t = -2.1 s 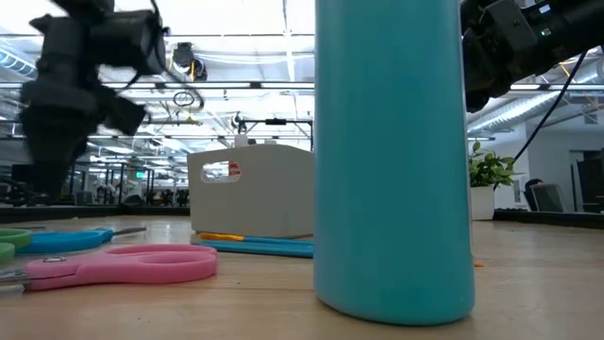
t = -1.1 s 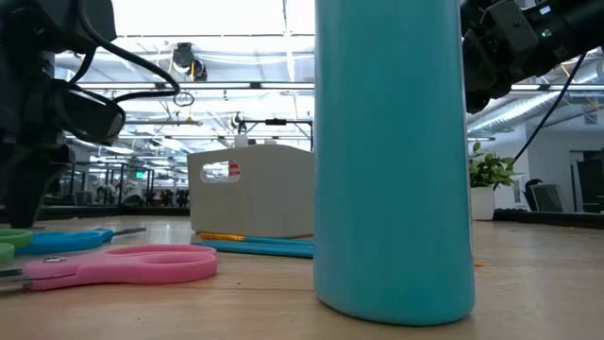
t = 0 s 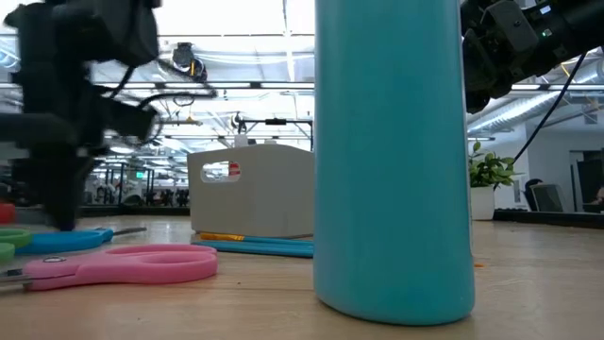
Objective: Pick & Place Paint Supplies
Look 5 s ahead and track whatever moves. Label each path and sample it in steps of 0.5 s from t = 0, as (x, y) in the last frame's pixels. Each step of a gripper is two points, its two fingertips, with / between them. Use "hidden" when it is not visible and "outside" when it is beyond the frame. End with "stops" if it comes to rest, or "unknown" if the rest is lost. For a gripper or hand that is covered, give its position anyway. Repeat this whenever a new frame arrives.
red scissors: (13, 214) (137, 125) (241, 63) (263, 114) (282, 147) hidden hidden hidden hidden hidden hidden
robot's left gripper: (72, 227)/(72, 227) (208, 99)/(208, 99) (307, 22)/(307, 22) (306, 82)/(306, 81) (315, 115)/(316, 114) (317, 137)/(318, 135) (315, 141)/(316, 140) (313, 145)/(314, 144) (308, 149)/(315, 140) (285, 79)/(286, 60) (247, 67)/(237, 42)

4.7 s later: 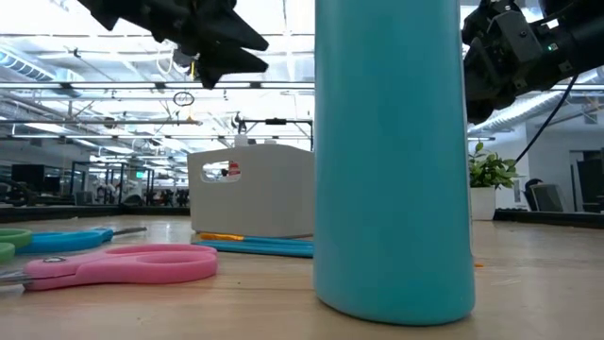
blue scissors: (72, 240) (72, 240) (72, 240) (72, 240) (72, 240) (72, 240) (72, 240) (72, 240) (69, 239) (60, 234) (66, 233)
robot's left gripper: (267, 68)/(266, 48) (209, 50)/(168, 23) (206, 193)/(170, 193) (210, 204)/(174, 204) (221, 192)/(187, 195) (179, 184)/(137, 197) (103, 205)/(59, 203) (39, 225)/outside (41, 221)/outside (10, 244)/outside outside

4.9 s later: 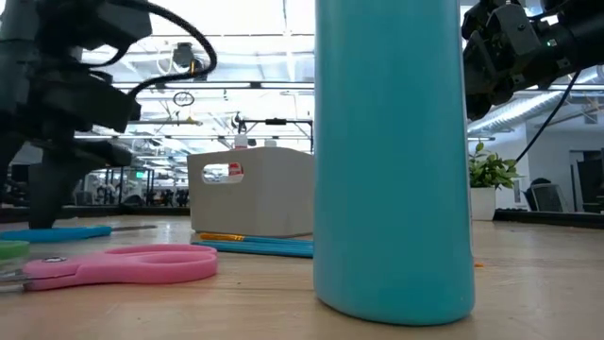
blue scissors: (68, 233) (56, 232) (45, 230) (36, 229) (36, 229) (36, 229) (36, 229) (37, 229) (46, 229) (86, 226) (109, 225)
robot's left gripper: (9, 245)/outside (8, 222)/outside (11, 217)/outside (4, 212)/outside outside outside (0, 234)/outside (17, 239)/(1, 242) (11, 227)/(6, 227) (79, 164)/(77, 163) (127, 179)/(133, 180)

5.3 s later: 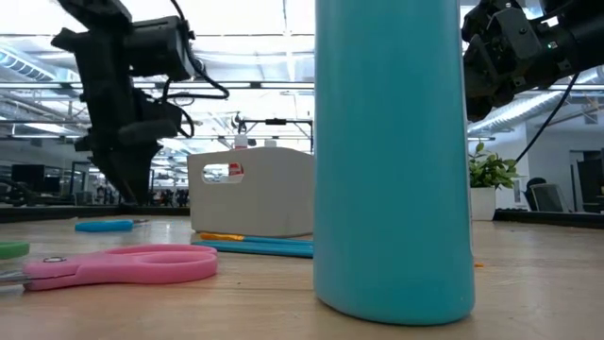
blue scissors: (109, 225) (109, 225) (111, 225) (104, 218) (116, 183) (180, 119) (256, 118) hidden hidden hidden hidden
robot's left gripper: (127, 201)/(138, 203) (132, 222)/(143, 222) (124, 238)/(130, 240) (127, 238)/(127, 239) (158, 183)/(158, 183) (207, 116)/(207, 116) (292, 95)/(292, 95) (308, 154)/(308, 154) (304, 161)/(310, 157) (312, 147)/(327, 134) (314, 145)/(330, 131)
robot's right gripper: (414, 92)/(414, 108) (414, 92)/(414, 108) (414, 92)/(414, 108) (414, 92)/(414, 108) (415, 93)/(414, 108) (415, 92)/(414, 108) (415, 93)/(414, 108) (416, 95)/(415, 110) (416, 95)/(415, 111) (411, 9)/(401, 41) outside

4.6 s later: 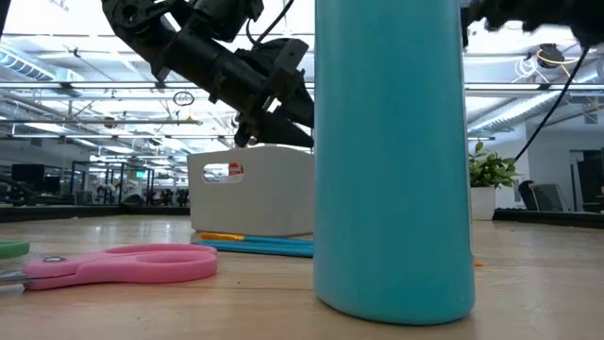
robot's left gripper: (314, 143)/(330, 129) (313, 146)/(329, 131) (313, 146)/(329, 132) (312, 148)/(328, 134) (310, 150)/(326, 137) (306, 155)/(323, 143) (306, 156)/(323, 143) (321, 135)/(336, 120) (331, 64)/(341, 47) (296, 39)/(304, 24) (318, 69)/(325, 61)
robot's right gripper: outside outside outside outside outside outside outside outside/(602, 91) (374, 35)/(374, 45) (331, 55)/(334, 63) (331, 97)/(337, 102)

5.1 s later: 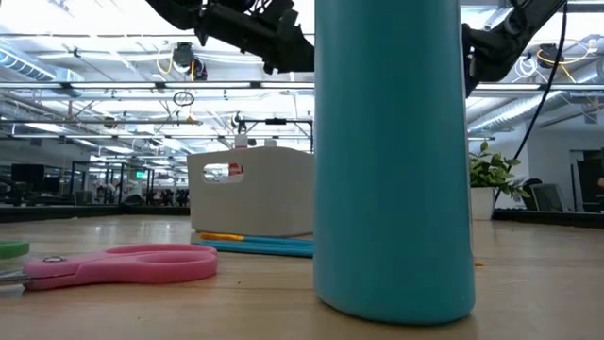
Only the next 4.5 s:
dark grey rectangular block: hidden hidden hidden hidden hidden hidden (323, 83) (304, 122) (295, 148) (297, 164)
robot's left gripper: (318, 67)/(325, 61) (319, 55)/(326, 48) (326, 53)/(332, 43) (323, 60)/(330, 50) (333, 66)/(340, 55) (331, 67)/(338, 57) (329, 65)/(332, 60) (308, 94)/(310, 91) (300, 125)/(303, 123) (305, 140)/(308, 138)
robot's right gripper: (330, 101)/(335, 105) (322, 112)/(328, 116) (321, 112)/(326, 116) (320, 112)/(325, 116) (320, 113)/(325, 117) (320, 114)/(325, 118) (321, 115)/(327, 121) (338, 91)/(345, 102) stops

